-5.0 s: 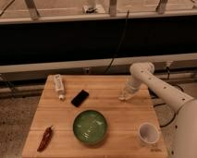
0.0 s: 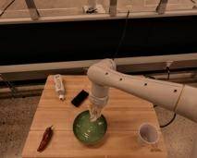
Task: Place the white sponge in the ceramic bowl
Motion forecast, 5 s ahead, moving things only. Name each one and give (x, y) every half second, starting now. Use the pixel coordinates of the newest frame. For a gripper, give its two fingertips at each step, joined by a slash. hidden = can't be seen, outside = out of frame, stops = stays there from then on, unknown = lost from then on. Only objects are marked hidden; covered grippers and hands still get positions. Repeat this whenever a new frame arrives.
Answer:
robot's right gripper: (96, 116)/(95, 116) (94, 119)/(92, 118) (94, 120)/(92, 120) (96, 121)/(91, 119) (97, 121)/(92, 120) (98, 122)/(92, 119) (102, 123)/(89, 117) (99, 121)/(92, 118) (99, 121)/(92, 118) (98, 120)/(93, 118) (98, 120)/(94, 118)

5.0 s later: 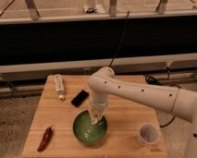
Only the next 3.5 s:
white sponge: (96, 117) (95, 118) (95, 118) (94, 119) (94, 119) (93, 120) stops
robot's right gripper: (98, 120)/(94, 118) (99, 120)/(92, 117) (99, 120)/(93, 117) (99, 120)/(93, 117) (100, 120)/(92, 116) (103, 121)/(89, 115) (106, 122)/(85, 114) (106, 122)/(84, 114)

